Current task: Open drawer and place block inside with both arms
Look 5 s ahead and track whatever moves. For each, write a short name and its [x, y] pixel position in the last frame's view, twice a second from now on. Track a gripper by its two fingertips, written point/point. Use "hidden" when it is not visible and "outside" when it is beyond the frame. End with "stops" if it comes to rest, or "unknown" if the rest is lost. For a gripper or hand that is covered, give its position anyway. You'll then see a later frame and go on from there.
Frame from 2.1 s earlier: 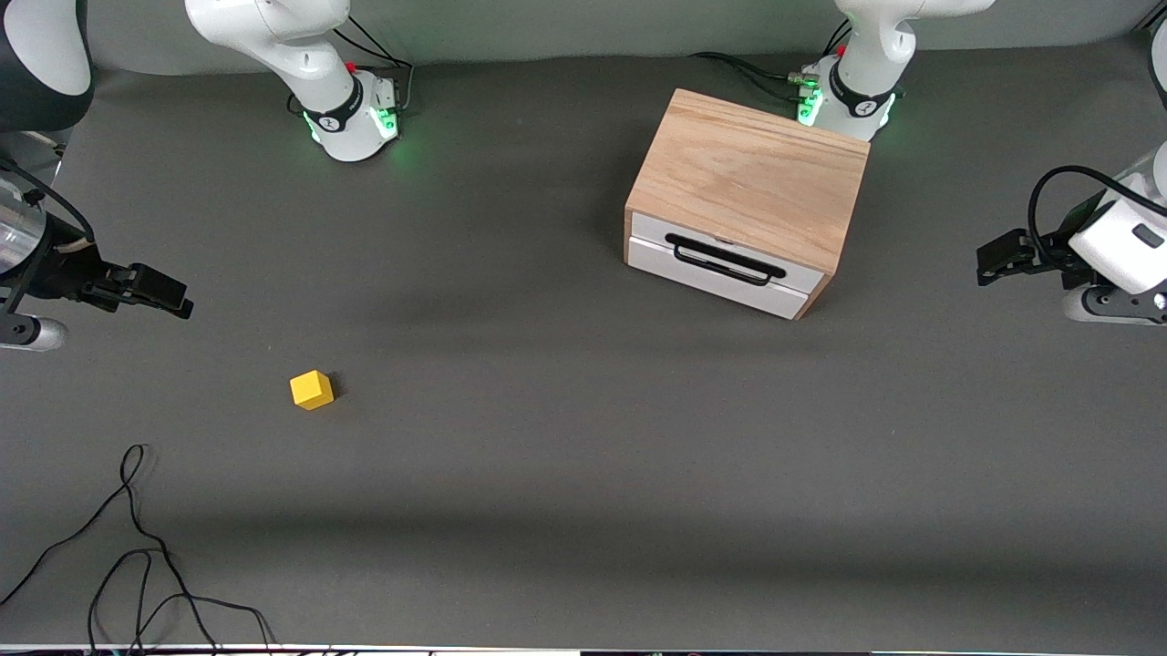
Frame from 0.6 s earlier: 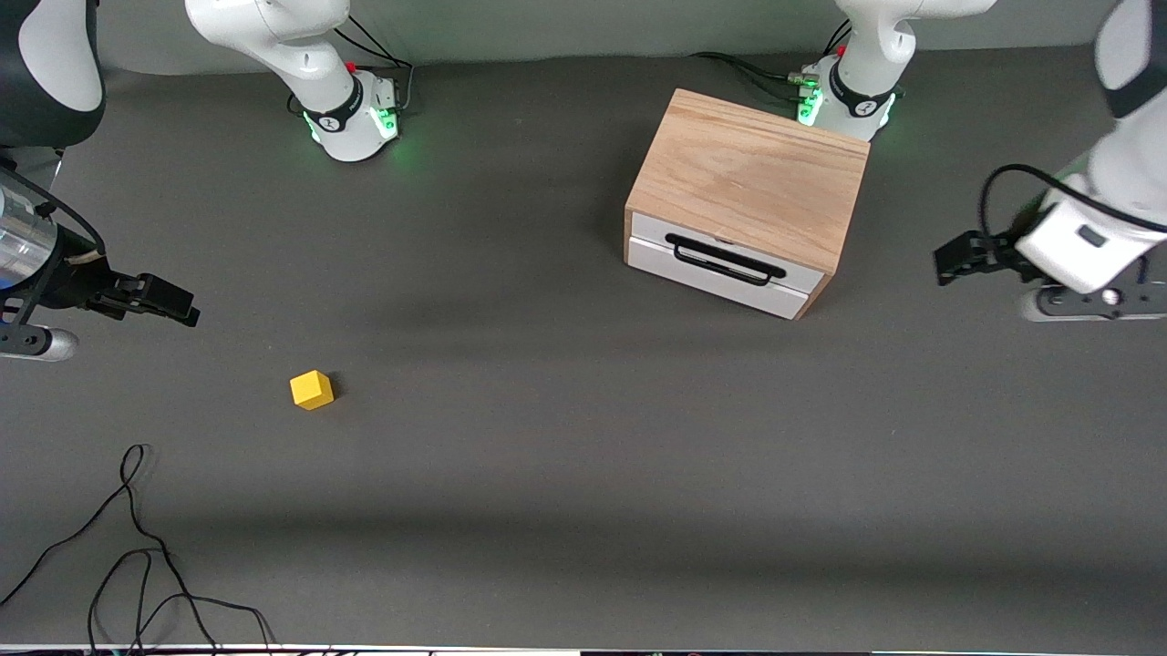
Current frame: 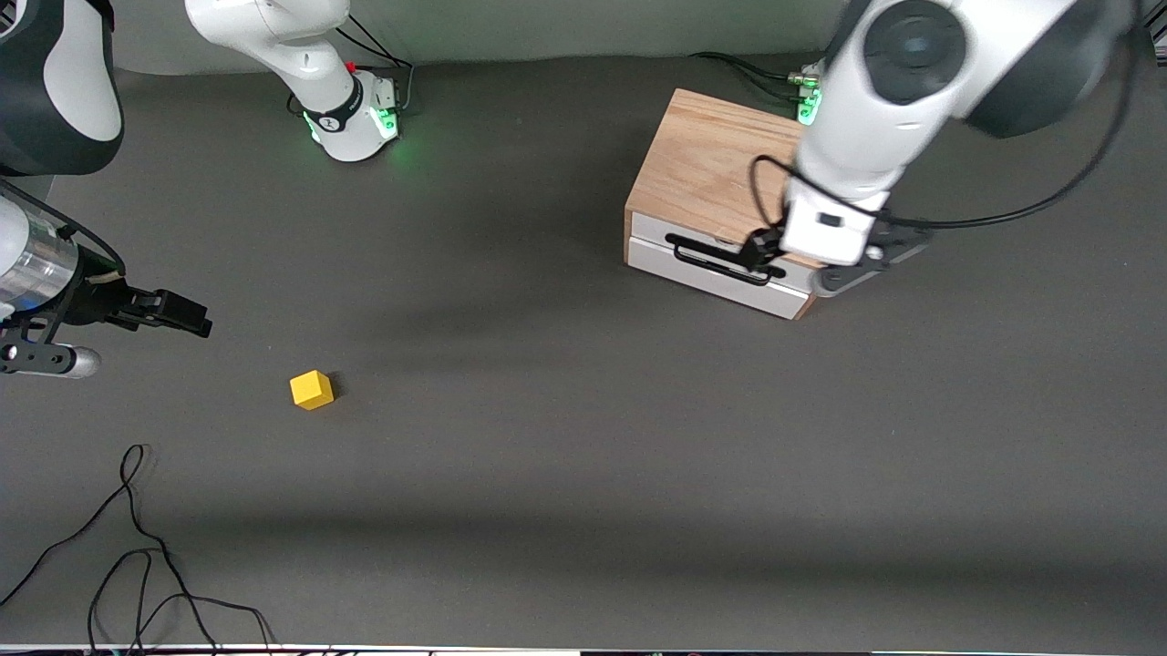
white-fronted wooden drawer with black handle: [738, 213] [738, 213] [738, 213] [738, 213] [738, 213] [738, 213] [738, 213] [738, 213] [737, 216] [731, 233] [724, 254]
robot's left gripper: [757, 266]/[817, 234] [704, 266]/[741, 215] [689, 259]/[720, 206] [699, 271]/[727, 219] [697, 289]/[723, 241] [699, 303]/[722, 256] [699, 308]/[721, 261] [698, 314]/[720, 267] [695, 320]/[716, 274] [686, 338]/[708, 292] [676, 368]/[698, 320]
robot's right gripper: [141, 324]/[207, 330] [141, 326]/[207, 330] [141, 327]/[207, 331] [140, 328]/[206, 330] [147, 333]/[212, 334] [144, 335]/[207, 336] [148, 338]/[211, 338] [160, 344]/[222, 343] stops

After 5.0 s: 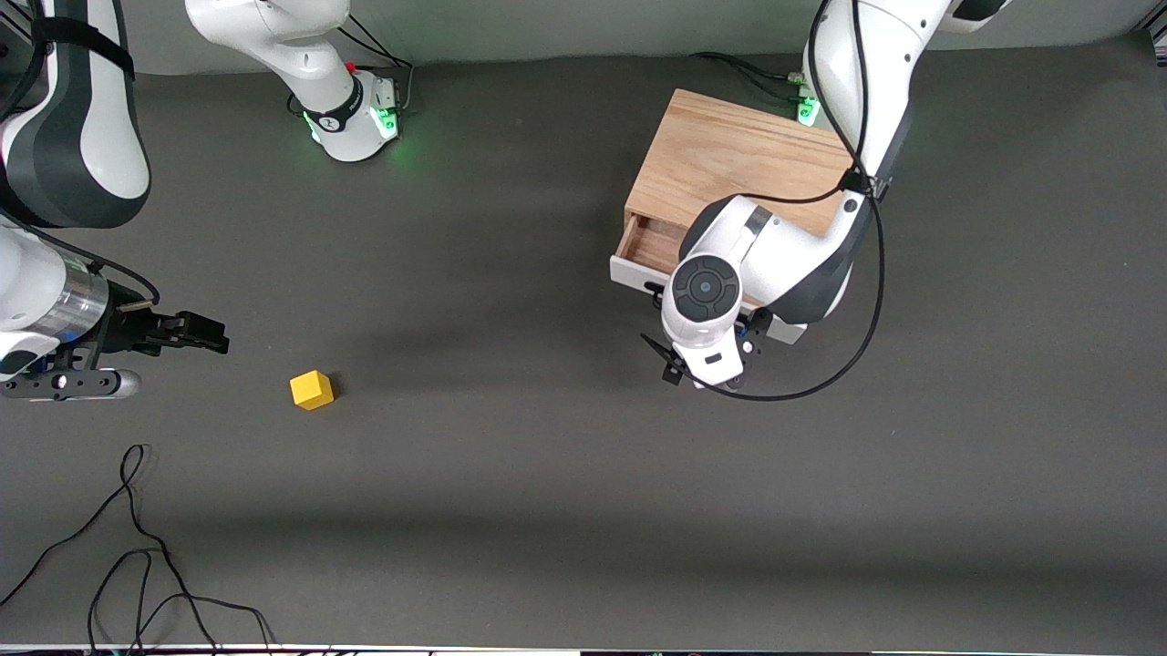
yellow block: [312, 388] [312, 388] [312, 388] [312, 388] [312, 388] [312, 388] [312, 388] [312, 388] [311, 389] [310, 390] [289, 395]
white-fronted wooden drawer with black handle: [724, 253] [716, 272] [711, 290] [709, 296] stops
robot's left gripper: [677, 367]/[698, 320] [672, 388]/[693, 340] [666, 408]/[686, 360] [658, 422]/[679, 374] [682, 447]/[708, 395] [799, 440]/[842, 392] [912, 381]/[974, 350] [994, 330]/[1068, 322] [1006, 312]/[1083, 308] [997, 297]/[1074, 295] [981, 297]/[1058, 297]
robot's right gripper: [162, 349]/[224, 347] [161, 351]/[224, 349] [161, 353]/[223, 350] [162, 363]/[225, 351] [167, 366]/[229, 350] [172, 379]/[233, 362] [217, 396]/[271, 380] [267, 404]/[315, 389] [285, 401]/[330, 385] [296, 401]/[323, 391] [273, 406]/[302, 395]

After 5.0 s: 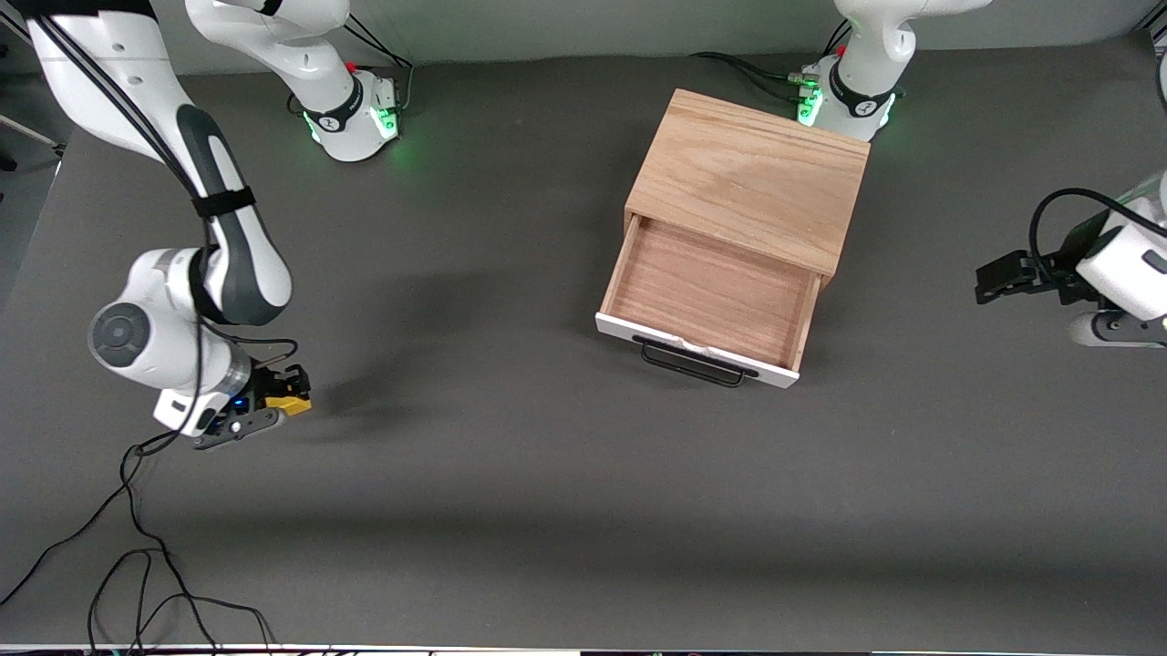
yellow block: [288, 395] [304, 383] [400, 347] [536, 318] [639, 289] [673, 288] [681, 286] stops
robot's right gripper: [275, 406]/[303, 395] [290, 391]/[322, 384] [379, 350]/[414, 352] [523, 314]/[558, 323] [631, 280]/[664, 289] [657, 295]/[687, 303] [667, 284]/[696, 291] [666, 283]/[699, 290] [657, 283]/[709, 294] [596, 287]/[655, 304] [447, 310]/[511, 329]

